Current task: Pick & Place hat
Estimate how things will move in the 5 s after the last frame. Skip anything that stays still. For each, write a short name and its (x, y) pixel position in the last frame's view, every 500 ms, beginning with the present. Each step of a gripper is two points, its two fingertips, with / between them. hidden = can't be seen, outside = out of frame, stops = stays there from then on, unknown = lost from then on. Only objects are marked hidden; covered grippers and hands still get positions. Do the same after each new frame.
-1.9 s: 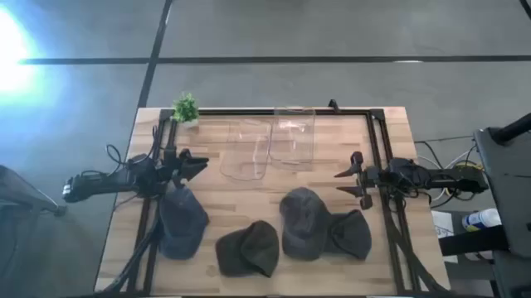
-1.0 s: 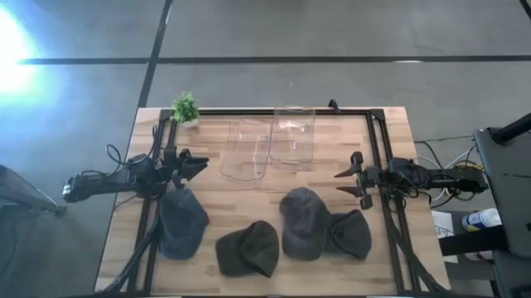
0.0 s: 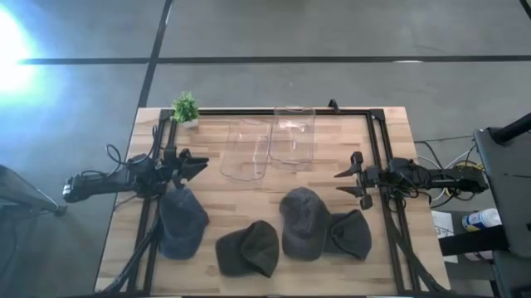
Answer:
charcoal gray cap: (304, 223) (304, 223) (304, 223) (304, 223) (304, 223) (304, 223) (303, 222) (301, 221) (298, 214) (295, 172) (296, 138)
robot's right gripper: (336, 188)/(334, 178) (337, 182)/(334, 178) (331, 183)/(330, 184) (324, 195)/(328, 193) (321, 205)/(325, 200) (323, 212)/(324, 206) (326, 207)/(327, 201) (316, 209)/(316, 203) (306, 208)/(306, 208) (306, 164)/(306, 164) (301, 124)/(301, 124)

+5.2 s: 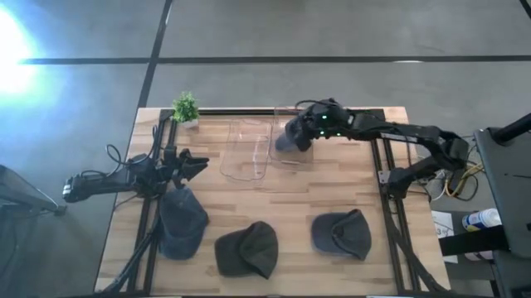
dark olive cap: (248, 251) (248, 251) (248, 251) (248, 251) (248, 251) (248, 252) (248, 253) (249, 250) (251, 243) (270, 174) (288, 105)
robot's left gripper: (208, 160)/(207, 164) (208, 160)/(207, 164) (206, 154)/(205, 157) (198, 147)/(193, 146) (210, 173)/(206, 173) (210, 183)/(205, 183) (212, 185)/(208, 185) (211, 186)/(208, 187) (211, 186)/(208, 187) (212, 184)/(209, 184) (213, 165)/(211, 164)
robot's right gripper: (294, 130)/(294, 130) (297, 146)/(298, 144) (299, 157)/(301, 148) (286, 198)/(285, 190) (259, 218)/(258, 209) (258, 220)/(257, 210) (246, 230)/(246, 220) (241, 239)/(241, 230) (250, 225)/(250, 224) (288, 141)/(288, 141) (297, 83)/(297, 83)

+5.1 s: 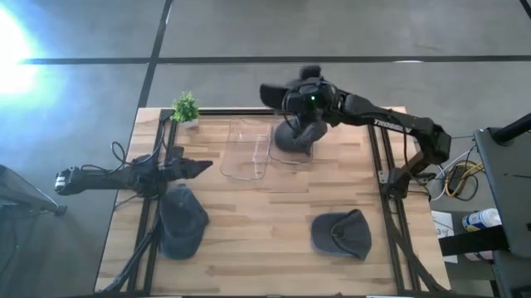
dark olive cap: (292, 91) (300, 120) (308, 125) (310, 127) (310, 131) stops
dark navy cap: (342, 234) (342, 234) (342, 234) (342, 234) (342, 234) (342, 234) (342, 234) (342, 234) (340, 236) (286, 187) (256, 161)
robot's left gripper: (213, 163)/(211, 162) (211, 158)/(210, 157) (211, 157)/(210, 156) (210, 156)/(208, 154) (214, 154)/(212, 154) (220, 170)/(221, 173) (227, 173)/(228, 177) (230, 177)/(231, 181) (222, 181)/(223, 185) (210, 180)/(211, 184) (195, 185)/(196, 189)
robot's right gripper: (296, 87)/(296, 87) (302, 125)/(302, 124) (312, 149)/(310, 146) (310, 150)/(308, 145) (311, 158)/(308, 151) (307, 158)/(308, 149) (329, 205)/(330, 197) (329, 221)/(328, 213) (329, 226)/(329, 223) (286, 190)/(286, 189) (247, 129)/(247, 128)

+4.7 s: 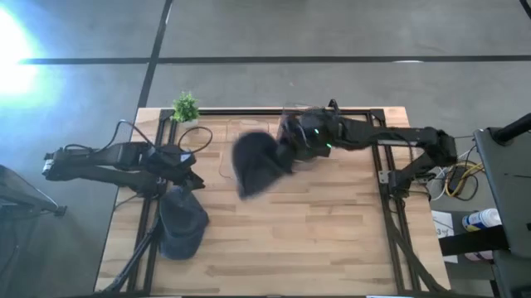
dark navy cap: (260, 163) (254, 160) (248, 157) (241, 154) stops
blue denim cap: (182, 222) (182, 222) (182, 222) (182, 222) (182, 222) (182, 222) (182, 223) (182, 225) (181, 223) (180, 218) (215, 145)
robot's left gripper: (204, 180)/(205, 184) (190, 189)/(191, 193) (190, 188)/(191, 192) (189, 191)/(190, 195) (190, 194)/(189, 200) (198, 197)/(196, 203) (200, 196)/(197, 203) (196, 204)/(191, 211) (192, 202)/(188, 209) (188, 201)/(188, 201) (200, 123)/(200, 123)
robot's right gripper: (265, 149)/(265, 149) (246, 136)/(246, 136) (245, 128)/(245, 128) (244, 145)/(246, 144) (239, 148)/(243, 137) (245, 152)/(250, 141) (246, 155)/(250, 142) (246, 152)/(249, 136) (247, 153)/(250, 138) (263, 155)/(265, 140) (281, 137)/(289, 124)

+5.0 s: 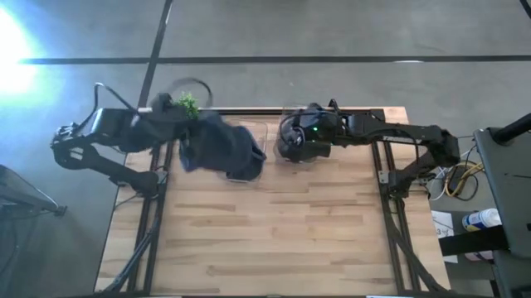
blue denim cap: (215, 145) (246, 141) (247, 148) (245, 155) stops
robot's left gripper: (200, 123)/(200, 123) (243, 134)/(243, 134) (256, 173)/(256, 173) (245, 172)/(245, 172) (234, 169)/(239, 174) (220, 159)/(224, 165) (204, 148)/(208, 153) (208, 157)/(208, 162) (209, 168)/(208, 173) (212, 174)/(212, 178) (209, 169)/(209, 177)
robot's right gripper: (281, 137)/(289, 124) (287, 143)/(296, 131) (287, 149)/(295, 138) (274, 153)/(280, 142) (259, 148)/(268, 139) (281, 161)/(286, 150) (323, 153)/(329, 143) (336, 167)/(334, 156) (331, 176)/(331, 167) (328, 180)/(329, 171) (328, 180)/(329, 171)

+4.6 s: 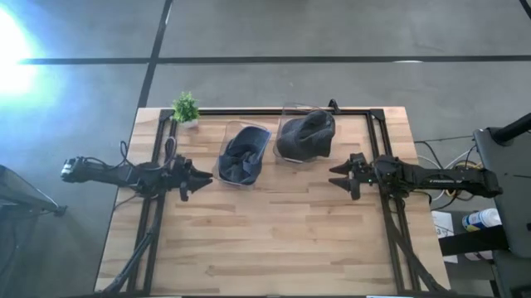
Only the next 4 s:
robot's right gripper: (328, 180)/(329, 171) (328, 180)/(329, 171) (328, 180)/(329, 171) (329, 181)/(329, 172) (338, 184)/(336, 171) stops

